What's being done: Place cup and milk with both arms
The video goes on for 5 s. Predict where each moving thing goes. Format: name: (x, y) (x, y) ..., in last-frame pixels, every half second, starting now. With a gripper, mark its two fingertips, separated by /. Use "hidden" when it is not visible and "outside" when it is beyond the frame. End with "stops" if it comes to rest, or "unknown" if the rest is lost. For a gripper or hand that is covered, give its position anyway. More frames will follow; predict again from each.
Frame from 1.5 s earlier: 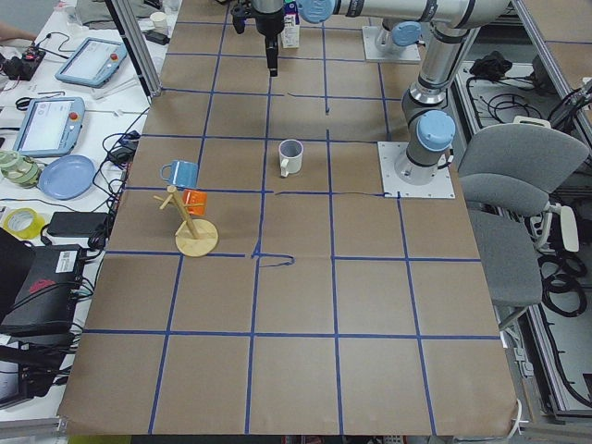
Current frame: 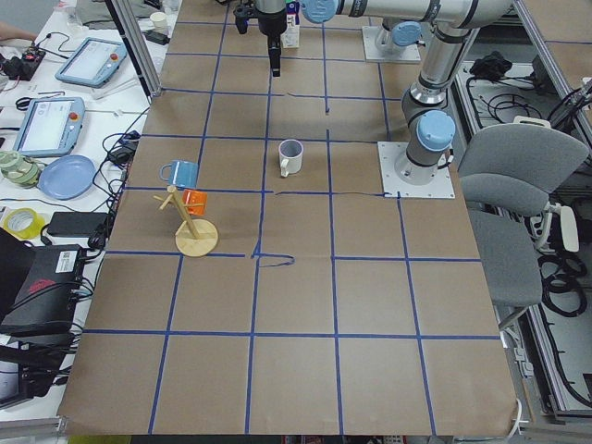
white mug: (290, 157) (290, 157) (290, 157) (290, 157) (290, 157) (290, 157) (290, 157) (290, 157) (290, 157) (290, 157) (275, 142)
robot's left gripper: (277, 77)/(276, 58) (279, 80)/(278, 60) (280, 81)/(279, 62) (281, 81)/(279, 62) (280, 93)/(277, 73) (282, 131)/(275, 111) (290, 158)/(280, 139) (297, 166)/(287, 147) (299, 170)/(289, 152) (298, 168)/(291, 159) (284, 158)/(284, 157)
robot's right gripper: outside outside outside outside outside outside outside outside outside (284, 1)/outside (291, 13)/(288, 2)

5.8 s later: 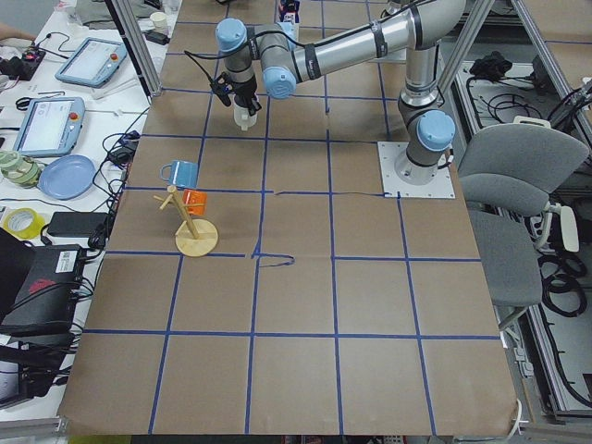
white mug: (245, 113) (243, 93) (244, 81) (249, 82) (253, 84) stops
blue and white milk carton: (290, 24) hidden hidden hidden hidden hidden hidden (256, 58) stops
robot's left gripper: (253, 115)/(252, 114) (249, 92)/(248, 91) (251, 82)/(250, 81) (256, 83)/(255, 82) (259, 88)/(259, 87) (258, 88)/(249, 76) (246, 86)/(240, 69) (247, 88)/(242, 70) (256, 88)/(250, 69) (269, 91)/(265, 74) (271, 86)/(267, 68)
robot's right gripper: (292, 10)/(291, 5) (286, 0)/outside outside outside (251, 8)/(252, 3) (256, 24)/(256, 20) (259, 44)/(260, 39) (261, 48)/(261, 43) (262, 49)/(262, 43) (256, 35)/(257, 24) outside

